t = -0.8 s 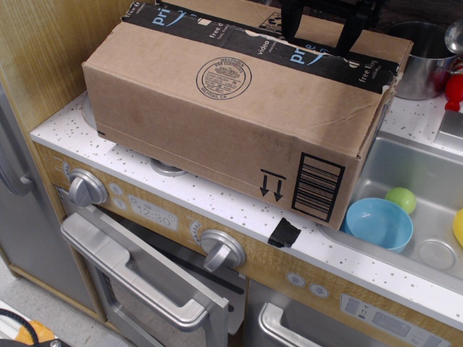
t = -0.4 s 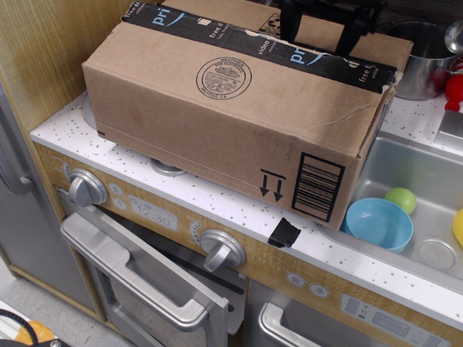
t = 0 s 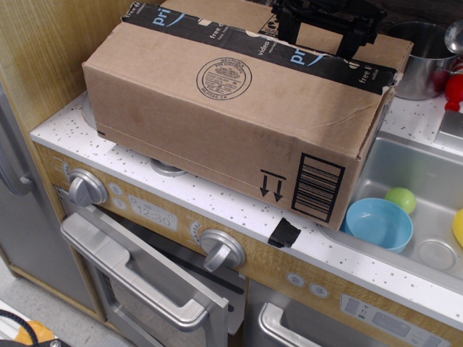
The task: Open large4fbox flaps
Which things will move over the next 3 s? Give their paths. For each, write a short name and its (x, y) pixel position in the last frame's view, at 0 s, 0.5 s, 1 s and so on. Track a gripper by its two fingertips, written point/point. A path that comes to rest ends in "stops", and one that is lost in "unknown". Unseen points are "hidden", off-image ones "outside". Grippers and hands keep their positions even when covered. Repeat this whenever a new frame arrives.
large cardboard box with flaps: (245, 105) (245, 108) (246, 109) (246, 108) (245, 108) (243, 110) (239, 113)
black robot gripper: (285, 51)/(341, 66) (290, 47)/(352, 64) (290, 43)/(356, 61) (282, 40)/(353, 60) (263, 51)/(336, 71) (226, 89)/(300, 110) (203, 132)/(276, 147)

